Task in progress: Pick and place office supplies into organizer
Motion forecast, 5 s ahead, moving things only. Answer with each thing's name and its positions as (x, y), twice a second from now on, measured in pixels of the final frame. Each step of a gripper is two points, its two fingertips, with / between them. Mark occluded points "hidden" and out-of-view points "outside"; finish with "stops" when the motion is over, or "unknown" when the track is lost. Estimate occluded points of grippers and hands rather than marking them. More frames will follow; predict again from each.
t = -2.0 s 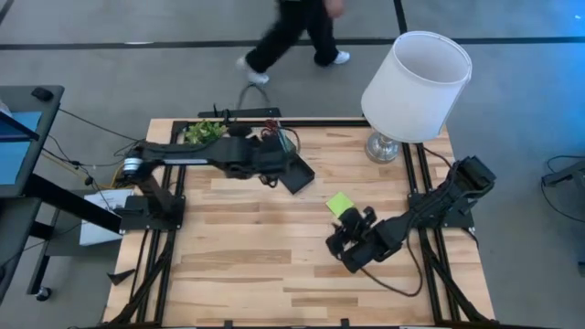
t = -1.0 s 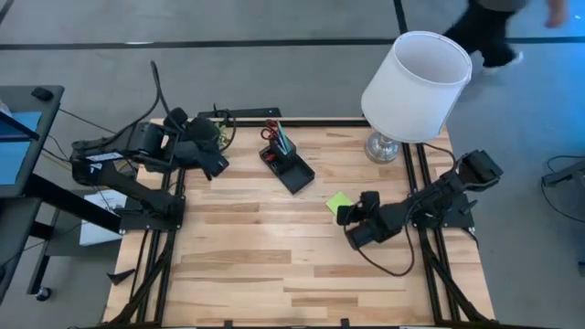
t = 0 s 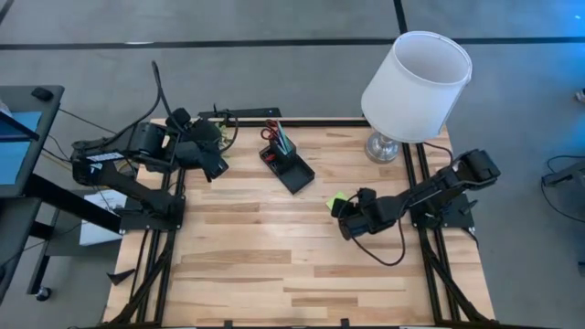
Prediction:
green sticky note pad: (340, 205) (340, 205) hidden hidden (321, 195) (313, 187) (302, 171) (293, 166) (295, 169) (297, 172) (297, 175)
robot's right gripper: (344, 209)/(350, 210) (345, 205)/(351, 207) (343, 202)/(349, 204) (342, 200)/(343, 200) (331, 193)/(331, 193) (322, 187)/(322, 187) (312, 168)/(312, 168) (296, 163)/(296, 163) (300, 169)/(300, 169) stops

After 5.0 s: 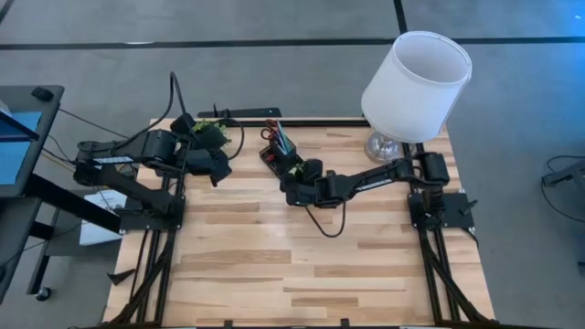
robot's left gripper: (214, 136)/(219, 142) (191, 134)/(195, 141) (189, 159)/(192, 164) (194, 163)/(196, 169) (190, 160)/(191, 166) (185, 153)/(187, 158) (191, 155)/(192, 160) (208, 173)/(208, 179) (219, 195)/(217, 201) (225, 203)/(223, 209) (226, 204)/(225, 210)
robot's right gripper: (297, 169)/(301, 168) (313, 170)/(317, 167) (339, 199)/(340, 194) (339, 193)/(338, 189) (358, 191)/(358, 187) (364, 184)/(363, 180) stops

